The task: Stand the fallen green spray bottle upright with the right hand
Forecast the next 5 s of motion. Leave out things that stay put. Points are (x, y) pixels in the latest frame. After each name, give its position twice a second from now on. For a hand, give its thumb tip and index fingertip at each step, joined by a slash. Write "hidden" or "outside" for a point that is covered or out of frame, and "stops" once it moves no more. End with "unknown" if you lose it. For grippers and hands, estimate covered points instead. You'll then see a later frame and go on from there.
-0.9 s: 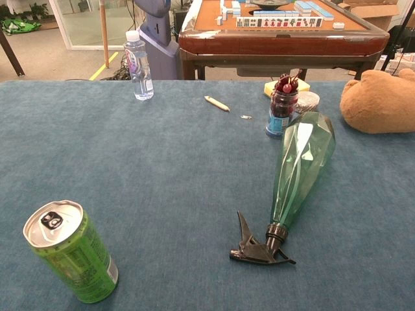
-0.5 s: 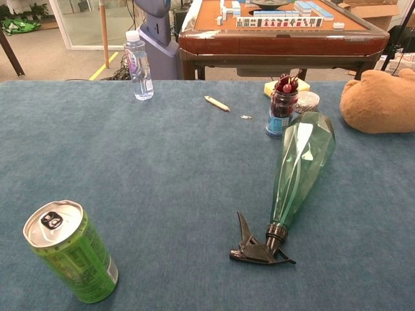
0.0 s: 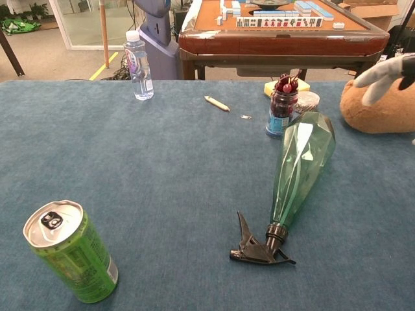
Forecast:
green spray bottle: (295, 180) (295, 180) (295, 180) (293, 179) (289, 171) (281, 136) (296, 105) (283, 111) (277, 113) (277, 111) (279, 109)
white five-fingered robot hand: (413, 142)/(365, 102) (342, 180)/(285, 146) (308, 203)/(254, 178) (300, 211)/(261, 196) (292, 204)/(264, 189) (279, 152)/(259, 129) (294, 83)/(286, 69) (292, 69)/(286, 60) (283, 82)/(267, 77) (287, 88)/(262, 78) (292, 92)/(263, 78)

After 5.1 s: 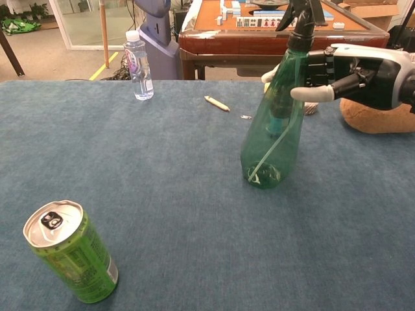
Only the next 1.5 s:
white five-fingered robot hand: (292, 93)/(263, 80) (297, 114)/(266, 84) (321, 109)/(291, 57) (390, 102)/(354, 61)

